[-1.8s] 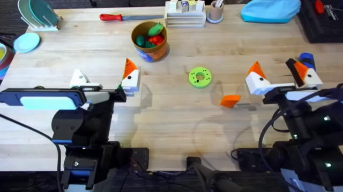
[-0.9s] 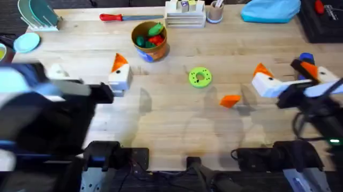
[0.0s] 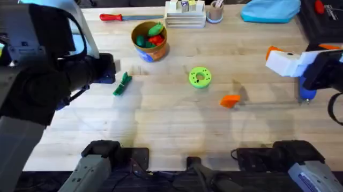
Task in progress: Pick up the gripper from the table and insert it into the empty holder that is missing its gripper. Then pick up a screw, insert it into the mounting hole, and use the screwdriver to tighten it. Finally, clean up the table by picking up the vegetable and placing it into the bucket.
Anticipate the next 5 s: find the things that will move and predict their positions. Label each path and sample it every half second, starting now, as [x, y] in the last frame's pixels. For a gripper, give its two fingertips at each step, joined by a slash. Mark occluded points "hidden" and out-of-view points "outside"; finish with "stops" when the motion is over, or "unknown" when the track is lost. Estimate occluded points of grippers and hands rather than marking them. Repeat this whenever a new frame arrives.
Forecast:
left gripper: [56, 62]/[110, 61] [81, 33]/[141, 38] [107, 10]/[167, 25] [129, 28]/[175, 53] [142, 55]/[177, 82] [147, 63]/[177, 87] [147, 63]/[177, 87] [147, 63]/[177, 87] [159, 74]/[183, 99] [168, 82]/[188, 108] [168, 82]/[188, 108]
right gripper: [270, 47]/[311, 45] [270, 47]/[311, 45] [270, 47]/[311, 45] [270, 47]/[311, 45] [270, 47]/[311, 45] [270, 47]/[311, 45] [270, 47]/[311, 45] [270, 47]/[311, 45] [251, 80]/[280, 68] [232, 107]/[253, 87] [227, 104]/[240, 92]

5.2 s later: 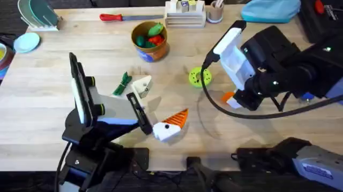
orange gripper finger: [230, 98] [215, 76] [184, 78] [166, 85] [160, 88] [154, 86] [150, 84] [148, 83] [150, 84] [153, 86] [153, 86]
left gripper: [168, 82]/[188, 108] [168, 82]/[188, 108] [168, 82]/[188, 108] [168, 82]/[188, 108] [167, 81]/[187, 107] [166, 79]/[186, 104] [163, 77]/[184, 100] [160, 75]/[182, 97] [164, 77]/[185, 100] [167, 80]/[187, 104] [169, 81]/[187, 106]
right gripper: [228, 100]/[236, 94] [215, 78]/[220, 73] [184, 77]/[187, 80] [169, 81]/[172, 88] [163, 82]/[166, 90] [155, 79]/[159, 88] [148, 76]/[153, 86] [145, 75]/[149, 84] [145, 73]/[154, 87] [155, 75]/[167, 85] [170, 77]/[181, 79]

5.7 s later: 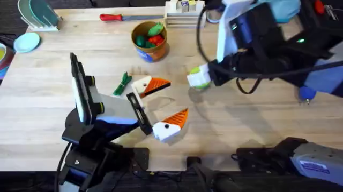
right gripper: [191, 81]/[200, 71] [194, 84]/[200, 78] [195, 84]/[199, 81] [197, 84]/[199, 82] [196, 86]/[199, 84] [197, 86]/[199, 84] [197, 74]/[200, 72] [176, 71]/[179, 69] [150, 80]/[153, 78] [144, 85]/[147, 83] [152, 82]/[157, 77]

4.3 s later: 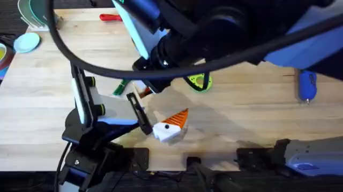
orange gripper finger: [154, 86] [154, 86] [154, 86] [154, 86] [156, 89] [161, 95] [164, 98] stops
small black screw: hidden hidden hidden hidden [147, 87] [150, 94] [152, 98] stops
left gripper: [170, 83]/[188, 108] [170, 83]/[188, 108] [170, 83]/[188, 108] [170, 83]/[188, 109] [172, 85]/[186, 106] [176, 91]/[182, 99] [178, 94]/[179, 95] stops
right gripper: [144, 85]/[146, 83] [144, 86]/[147, 83] [165, 75]/[173, 68] [186, 64]/[200, 52] [203, 71]/[221, 54] [216, 104]/[234, 84] [236, 111]/[258, 94] [266, 79]/[298, 75] [286, 61]/[321, 64] [290, 63]/[320, 66] [295, 66]/[319, 67]

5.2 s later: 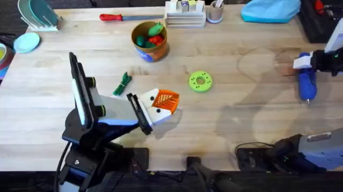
blue electric screwdriver: [307, 77] [305, 74] [328, 50] [293, 25] [218, 29] [137, 41] [135, 44] [138, 40] [167, 26] [217, 32] [228, 57]
right gripper: [296, 67]/[318, 67] [301, 63]/[317, 69] [327, 35]/[337, 42] [297, 6]/[309, 12] [215, 17]/[226, 17] [123, 36]/[134, 31] [121, 43]/[132, 36] [124, 40]/[134, 32] [154, 25]/[164, 18] [207, 30]/[214, 24] [220, 59]/[224, 50]

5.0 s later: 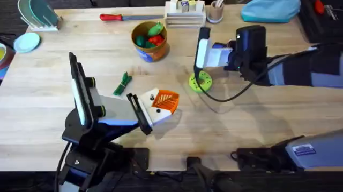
orange gripper finger: [164, 98] [159, 92] [147, 80] [122, 73] [99, 75] hidden [106, 82] [114, 86] hidden hidden hidden
small black screw: [152, 97] [148, 90] [137, 78] [106, 70] [78, 70] hidden hidden hidden hidden hidden hidden
dark green toy vegetable: [123, 84] [123, 84] [123, 84] hidden hidden [123, 84] [123, 84] [122, 86] [129, 25] [144, 23] [157, 36]
left gripper: [178, 94]/[179, 95] [174, 88]/[184, 102] [163, 75]/[184, 98] [136, 65]/[164, 73] [104, 69]/[142, 64] [97, 73]/[138, 74] [106, 84]/[134, 84] [117, 89]/[126, 89] [125, 26]/[132, 26] [132, 20]/[151, 20] [137, 30]/[168, 30]
right gripper: [220, 59]/[224, 50] [215, 66]/[222, 48] [210, 64]/[223, 41] [201, 51]/[223, 33] [191, 51]/[217, 32] [189, 52]/[213, 35] stops

